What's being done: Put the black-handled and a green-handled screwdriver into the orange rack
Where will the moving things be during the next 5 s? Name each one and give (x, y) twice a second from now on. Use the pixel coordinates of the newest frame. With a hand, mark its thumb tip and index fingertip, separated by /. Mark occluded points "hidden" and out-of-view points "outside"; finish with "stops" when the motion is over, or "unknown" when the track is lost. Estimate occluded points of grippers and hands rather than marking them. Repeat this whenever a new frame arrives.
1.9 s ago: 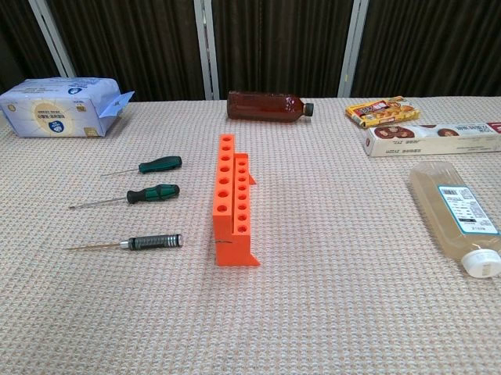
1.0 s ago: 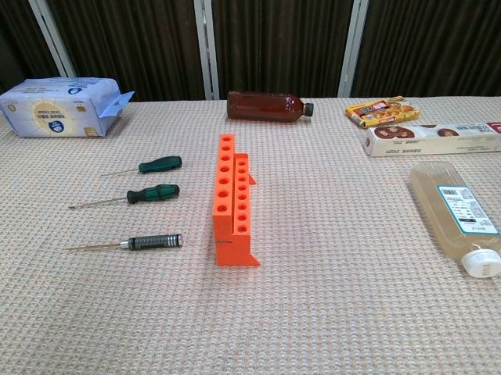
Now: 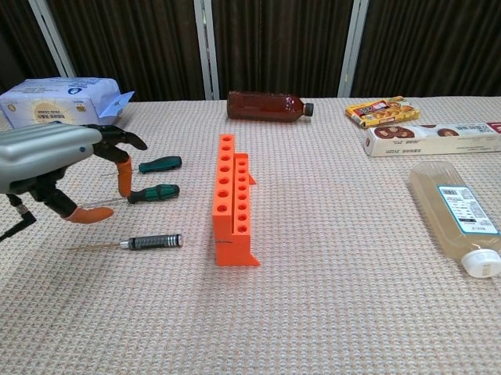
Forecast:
black-handled screwdriver: (130, 244) (130, 244) (130, 244) (130, 243) (136, 228) (155, 138) (192, 92) (205, 95) (208, 110) (212, 116) (216, 121)
robot hand with orange fingertips: (111, 212)/(125, 195) (156, 233)/(172, 215) (167, 247)/(177, 231) (165, 247)/(174, 232) (172, 228)/(179, 216) (161, 109)/(164, 94) (176, 38)/(183, 29) (191, 41)/(199, 33) (201, 62)/(209, 51) (210, 70)/(217, 59) (216, 75)/(224, 65)

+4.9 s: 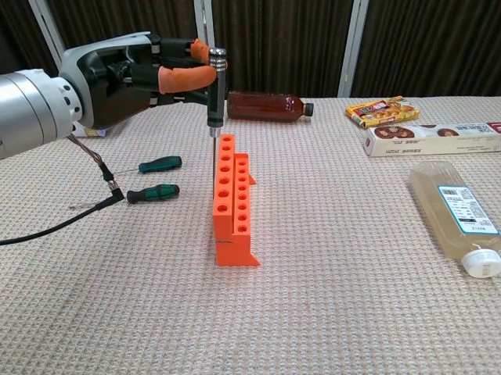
black-handled screwdriver: (215, 120) (218, 123) (223, 110) (226, 118) (227, 142) (223, 167) (224, 181) (223, 183) (221, 186) (213, 188) (214, 193)
robot hand with orange fingertips: (214, 73)/(222, 63) (218, 79)/(227, 68) (220, 62)/(230, 51) (224, 71)/(232, 60) (228, 100)/(233, 85) (226, 132)/(231, 113) (225, 148)/(229, 129) (226, 151)/(229, 133) (224, 153)/(228, 137) (219, 158)/(224, 143) (220, 155)/(212, 151)

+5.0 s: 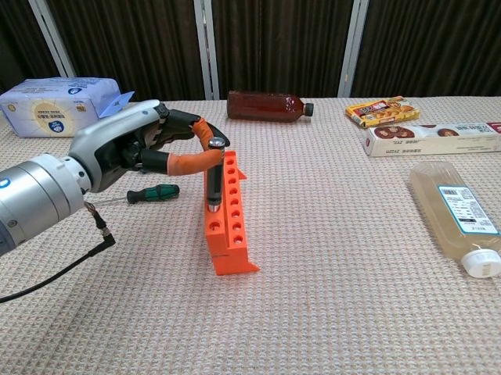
robot hand with orange fingertips: (220, 155)/(212, 151) (217, 168)/(209, 161) (209, 152)/(215, 126) (131, 118)/(143, 120) (120, 157)/(125, 154) (138, 192)/(138, 177) (156, 195)/(159, 177) (158, 198)/(165, 180) (162, 201)/(172, 181) (164, 208)/(171, 187) (161, 199)/(168, 182)

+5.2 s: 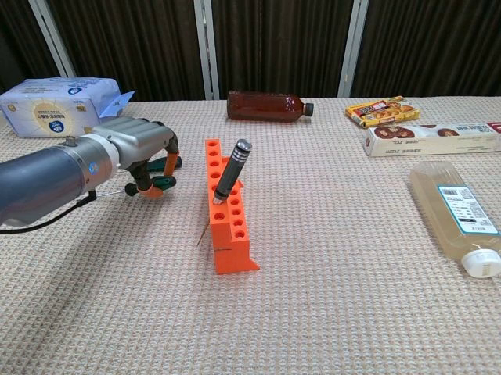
green and black screwdriver: (127, 190) (164, 120) (184, 69) (206, 72) (212, 76) (211, 73) (210, 83) (207, 99) (206, 125) (208, 143) (209, 147)
robot hand with orange fingertips: (161, 193)/(168, 177) (173, 96)/(170, 75) (180, 28)/(172, 10) (205, 28)/(196, 11) (211, 32)/(201, 14) (210, 29)/(201, 12) (210, 39)/(200, 21) (207, 55)/(197, 37) (202, 87)/(194, 70) (201, 110)/(196, 93) (197, 113)/(205, 94)

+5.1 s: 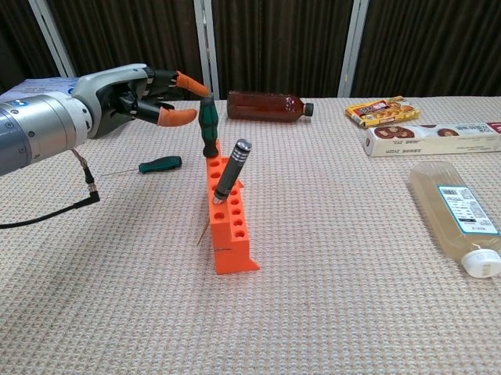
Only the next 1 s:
robot hand with orange fingertips: (196, 113)/(207, 94) (154, 73)/(158, 27) (21, 104)/(41, 77)

